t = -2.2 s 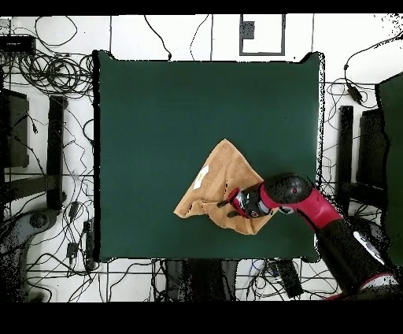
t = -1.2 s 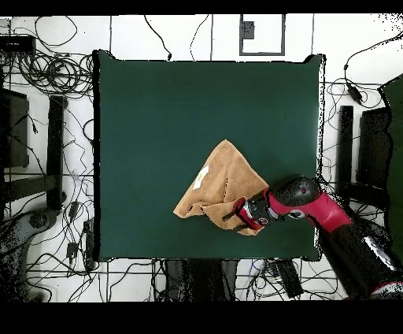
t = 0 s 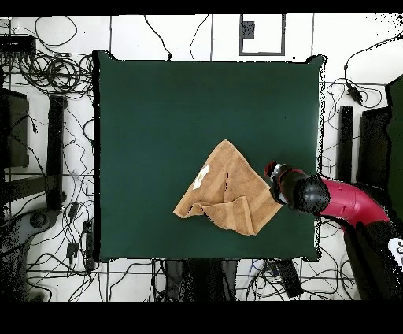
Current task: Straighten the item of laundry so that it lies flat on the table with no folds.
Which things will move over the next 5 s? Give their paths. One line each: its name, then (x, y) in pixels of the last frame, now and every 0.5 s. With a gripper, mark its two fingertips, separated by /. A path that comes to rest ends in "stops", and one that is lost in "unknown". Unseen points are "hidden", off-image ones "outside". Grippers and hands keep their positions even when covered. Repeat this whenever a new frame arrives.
gripper: (275, 164)/(285, 169) (273, 172)/(283, 179) (253, 193)/(261, 201) (245, 196)/(254, 203) (245, 196)/(252, 204) (245, 196)/(252, 204) (244, 196)/(251, 204) (237, 201)/(244, 209) (235, 200)/(242, 209) (238, 205)/(238, 205) (238, 206)/(238, 206)

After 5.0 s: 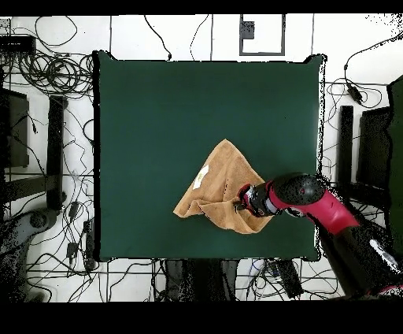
tan towel: (229, 192) (230, 193) (230, 193) (233, 190) (232, 191) (230, 194) (230, 196) (229, 198) (229, 200) stops
gripper: (238, 206)/(238, 206) (241, 221)/(241, 221) (262, 221)/(262, 221) (269, 205)/(269, 205) (258, 213)/(258, 213) (245, 225)/(245, 225) (238, 229)/(238, 229) (232, 235)/(232, 235) (225, 244)/(225, 244) (221, 247)/(221, 247) (220, 247)/(220, 247)

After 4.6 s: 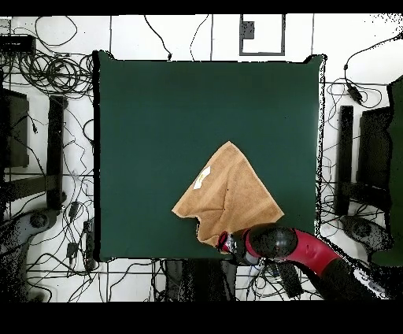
gripper: (220, 247)/(220, 247) (219, 248)/(219, 248) (223, 251)/(223, 251) (229, 257)/(229, 257) (226, 256)/(232, 260) (225, 255)/(234, 261) (226, 254)/(236, 260) (236, 229)/(246, 234) (242, 213)/(250, 220) (243, 207)/(250, 215) (227, 203)/(234, 212)

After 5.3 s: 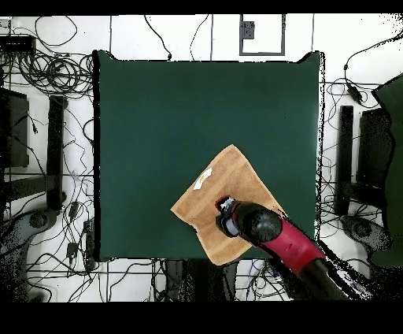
gripper: (221, 204)/(227, 214) (217, 203)/(222, 213) (209, 202)/(213, 213) (202, 204)/(206, 215) (202, 205)/(206, 214) (201, 205)/(206, 214) (200, 204)/(205, 214) (199, 205)/(204, 214) (198, 206)/(204, 214) (199, 207)/(203, 214) (196, 204)/(200, 211)

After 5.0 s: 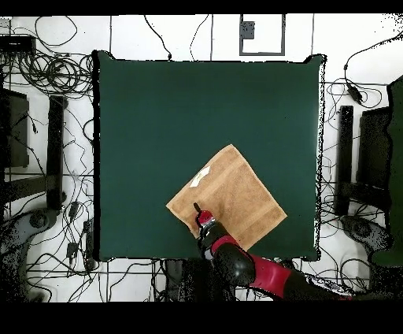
tan towel: (227, 206) (210, 198) (202, 193) (200, 191) (200, 191) (200, 191) (200, 191) (201, 191) (209, 186) (222, 179) (236, 174)
gripper: (198, 205)/(202, 213) (180, 189)/(183, 196) (169, 177)/(173, 183) (168, 174)/(171, 181) (166, 174)/(171, 180) (162, 175)/(170, 180) (163, 176)/(172, 180) (163, 175)/(173, 179) (167, 173)/(177, 176) (194, 155)/(204, 159) (222, 142)/(232, 147)

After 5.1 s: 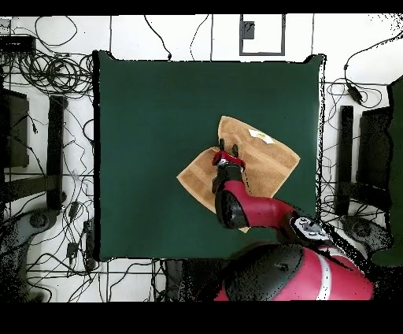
tan towel: (239, 173) (239, 173) (240, 171) (239, 168) (237, 165) (236, 163) (234, 162) (234, 161) (231, 161) stops
gripper: (226, 140)/(235, 145) (226, 141)/(235, 144) (227, 138)/(234, 142) (225, 133)/(231, 137) (221, 127)/(225, 132) (220, 125)/(223, 131) (216, 125)/(220, 130) (216, 124)/(219, 130) (211, 125)/(215, 131) (197, 131)/(201, 137) (182, 139)/(186, 145)

